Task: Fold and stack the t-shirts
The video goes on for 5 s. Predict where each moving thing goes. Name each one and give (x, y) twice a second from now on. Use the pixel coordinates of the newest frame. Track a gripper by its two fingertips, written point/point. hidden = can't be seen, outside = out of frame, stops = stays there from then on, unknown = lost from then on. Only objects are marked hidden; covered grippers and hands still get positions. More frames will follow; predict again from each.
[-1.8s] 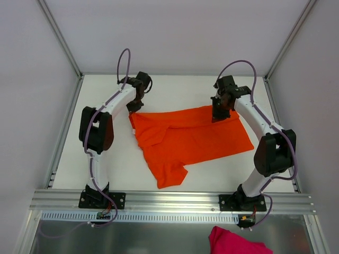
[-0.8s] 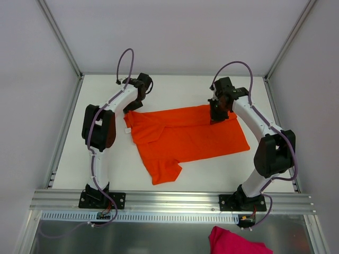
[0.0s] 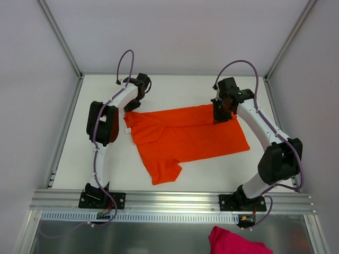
orange t-shirt: (183, 139) (183, 139) (182, 139) (182, 140) (181, 140) (181, 140) (181, 140) (181, 140) (181, 140) (186, 136) (182, 131)
left gripper: (125, 113)/(127, 112) (125, 115)/(128, 114) (122, 119)/(127, 116) (120, 123)/(127, 118) (117, 127)/(126, 121) (117, 125)/(127, 117) (134, 118)/(140, 115) (154, 119)/(158, 119) (157, 125)/(160, 126) (163, 121)/(165, 121) (158, 113)/(162, 112)
right gripper: (213, 124)/(216, 124) (213, 126)/(216, 126) (212, 128)/(214, 127) (211, 130)/(213, 129) (209, 131)/(212, 131) (209, 132)/(212, 132) (210, 133)/(212, 132) (210, 133)/(213, 132) (213, 128)/(216, 128) (222, 119)/(225, 119) (223, 122)/(226, 122)

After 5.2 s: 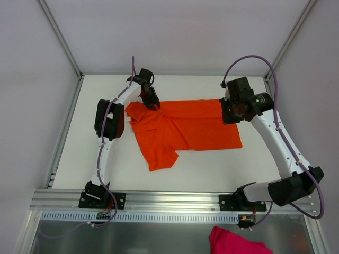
orange t-shirt: (180, 129) (179, 130) (178, 131) (176, 132) (175, 131) (175, 131) (175, 131) (174, 131) (172, 130) stops
left gripper: (156, 111)/(160, 108) (147, 118)/(151, 116) (138, 126)/(143, 124) (130, 134)/(134, 132) (136, 121)/(142, 117) (131, 116)/(138, 113) (128, 119)/(133, 117) (123, 115)/(129, 112) (118, 110)/(125, 106) (113, 105)/(122, 100) (108, 113)/(118, 107)
right gripper: (223, 124)/(226, 124) (220, 124)/(224, 124) (218, 124)/(221, 124) (215, 124)/(218, 124) (215, 125)/(218, 124) (215, 125)/(218, 124) (217, 125)/(220, 125) (218, 126)/(221, 126) (219, 127)/(223, 128) stops

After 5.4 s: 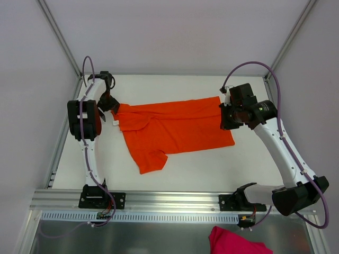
left gripper: (105, 121)/(115, 114) (106, 120)/(116, 111) (119, 121)/(131, 112) (125, 131)/(135, 124) (119, 129)/(128, 122) (118, 133)/(127, 128) (118, 134)/(126, 129) (121, 126)/(125, 125) (128, 124)/(131, 123) (134, 122)/(137, 121) (143, 118)/(146, 118)

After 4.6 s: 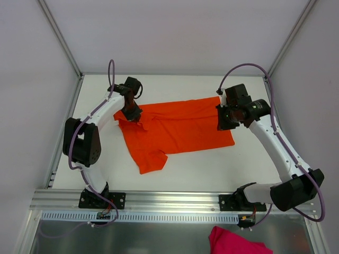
left gripper: (136, 122)/(138, 121) (144, 119)/(147, 118) (146, 122)/(148, 121) (144, 131)/(147, 130) (145, 140)/(149, 138) (135, 132)/(152, 126) (124, 120)/(143, 113) (117, 121)/(133, 114) (116, 121)/(126, 117) (115, 117)/(118, 117) (111, 115)/(114, 114)

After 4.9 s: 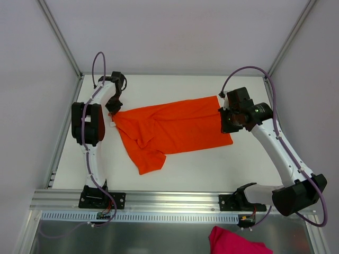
left gripper: (112, 115)/(114, 114) (108, 112)/(111, 111) (104, 113)/(110, 110) (106, 116)/(116, 110) (128, 139)/(136, 136) (126, 153)/(135, 151) (125, 158)/(135, 156) (125, 163)/(135, 160) (128, 167)/(138, 163) (130, 171)/(141, 167) (135, 170)/(142, 167)
right gripper: (221, 132)/(224, 133) (221, 133)/(224, 134) (221, 133)/(224, 134) (218, 133)/(221, 133) (209, 132)/(214, 132) (208, 129)/(213, 129) (213, 128)/(219, 129) (219, 128)/(226, 129) (223, 132)/(231, 134) (227, 136)/(237, 138) (229, 138)/(238, 140)

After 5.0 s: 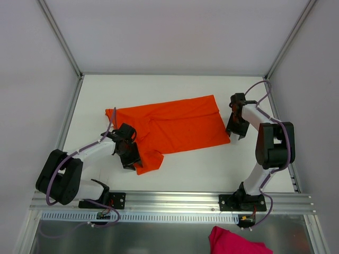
orange t-shirt: (166, 129) (166, 129) (165, 129) (165, 129) (165, 129) (165, 128) (165, 122) (165, 119) stops
left gripper: (135, 170)/(142, 167) (135, 166)/(138, 165) (133, 164)/(137, 163) (134, 162)/(137, 162) (135, 161)/(138, 160) (132, 153)/(135, 152) (126, 142)/(129, 140) (121, 140)/(124, 138) (119, 130)/(122, 127) (117, 127)/(121, 125) (110, 126)/(123, 121)
right gripper: (229, 138)/(238, 140) (228, 137)/(238, 140) (225, 137)/(234, 141) (223, 137)/(231, 142) (223, 137)/(229, 140) (225, 133)/(228, 134) (226, 126)/(228, 126) (225, 115)/(227, 116) (223, 107)/(225, 108) (220, 106)/(223, 107) (219, 104)/(225, 106)

